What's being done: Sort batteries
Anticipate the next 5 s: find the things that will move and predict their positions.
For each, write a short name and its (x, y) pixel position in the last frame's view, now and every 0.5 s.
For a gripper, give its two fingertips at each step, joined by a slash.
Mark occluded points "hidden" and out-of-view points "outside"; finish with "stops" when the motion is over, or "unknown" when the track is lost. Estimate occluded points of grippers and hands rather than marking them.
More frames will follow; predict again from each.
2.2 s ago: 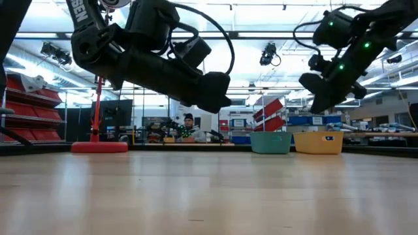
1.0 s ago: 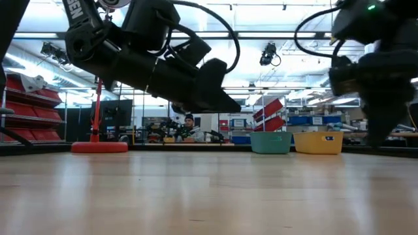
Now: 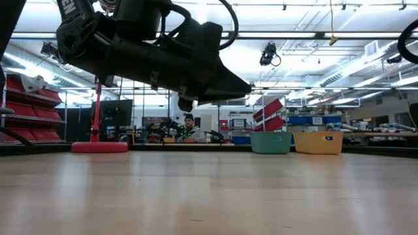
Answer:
robot's left gripper: (245, 93)/(250, 89) (244, 94)/(249, 90) (243, 97)/(249, 93) (243, 97)/(249, 93) (242, 103)/(247, 98) (235, 120)/(241, 116) (232, 122)/(238, 118) (234, 119)/(240, 115) (235, 116)/(241, 111) (235, 110)/(241, 102) (236, 76)/(239, 68)
robot's right gripper: outside outside outside (323, 78)/(324, 78) (309, 99)/(310, 99) (311, 127)/(317, 125) (309, 115)/(315, 113) (320, 111)/(324, 110) (328, 101)/(330, 103) (362, 86)/(362, 91) outside

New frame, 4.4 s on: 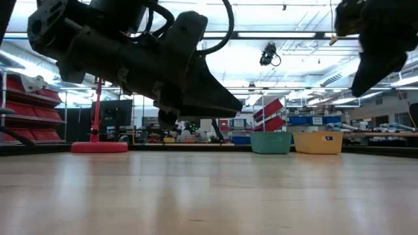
small silver battery: hidden hidden hidden hidden hidden hidden hidden hidden hidden (386, 155) (353, 151)
robot's left gripper: (235, 113)/(241, 106) (237, 76)/(239, 67) (239, 80)/(242, 72) (241, 81)/(244, 74) (241, 83)/(245, 76) (241, 83)/(245, 76) (242, 79)/(246, 72) (242, 80)/(246, 72) (242, 83)/(246, 76) (240, 90)/(244, 84) (242, 89)/(246, 83)
robot's right gripper: (355, 89)/(356, 94) (417, 93)/(416, 100) outside outside outside outside outside outside outside outside (387, 124)/(387, 124)

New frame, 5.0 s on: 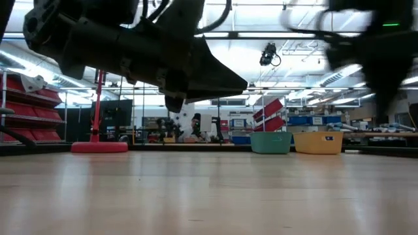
green plastic bin: (270, 142) (270, 142) (270, 142) (270, 142) (265, 142) (249, 142) (223, 142) stops
yellow plastic bin: (318, 142) (318, 142) (318, 142) (318, 142) (307, 142) (287, 142) (261, 142) stops
robot's left gripper: (242, 89)/(246, 83) (227, 129)/(230, 129) (226, 133)/(230, 134) (224, 140)/(227, 141) (217, 149)/(219, 151) (211, 155)/(213, 158) (209, 156)/(211, 160) (211, 151)/(214, 154) (212, 150)/(214, 153) (212, 152)/(214, 155) (210, 154)/(212, 157)
robot's right gripper: (387, 124)/(387, 124) (294, 90)/(298, 90) (332, 119)/(336, 117) (341, 137)/(345, 134) (328, 149)/(332, 147) (303, 145)/(307, 144) (277, 138)/(280, 138) (320, 129)/(324, 127) (338, 137)/(342, 135) (341, 151)/(345, 148) (343, 155)/(346, 153)

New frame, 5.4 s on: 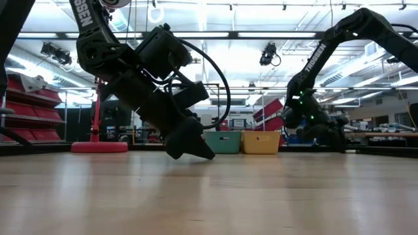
small silver battery: (350, 151) (350, 151) (308, 135) hidden hidden hidden hidden hidden hidden hidden hidden
robot's left gripper: (211, 153)/(213, 156) (211, 153)/(213, 156) (211, 153)/(213, 156) (211, 155)/(214, 157) (207, 157)/(209, 158) (191, 109)/(192, 109) (180, 64)/(181, 63) (163, 53)/(164, 51) (137, 66)/(137, 64) (130, 73)/(129, 70) (128, 77)/(128, 73)
robot's right gripper: (345, 155)/(347, 154) (345, 153)/(346, 153) (308, 138)/(308, 137) (262, 125)/(262, 125) (250, 119)/(254, 120) (240, 49)/(242, 52) (263, 19)/(263, 19) (286, 23)/(286, 23) (300, 35)/(300, 35) (312, 42)/(312, 42) (314, 56)/(314, 56)

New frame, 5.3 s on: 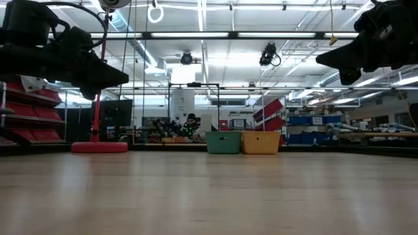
robot's left gripper: (128, 80)/(128, 77) (129, 72)/(128, 70) (120, 70)/(120, 70) (113, 69)/(113, 69) (111, 69)/(111, 69) (111, 69)/(111, 69) (112, 70)/(112, 70) (112, 70)/(112, 70) (111, 68)/(111, 68) (113, 59)/(112, 57) (113, 57)/(112, 55)
robot's right gripper: (317, 60)/(317, 60) (320, 58)/(320, 58) (324, 60)/(324, 60) (320, 57)/(320, 57) (326, 66)/(326, 66) (328, 67)/(328, 67) (335, 54)/(335, 54) (333, 56)/(333, 56) stops

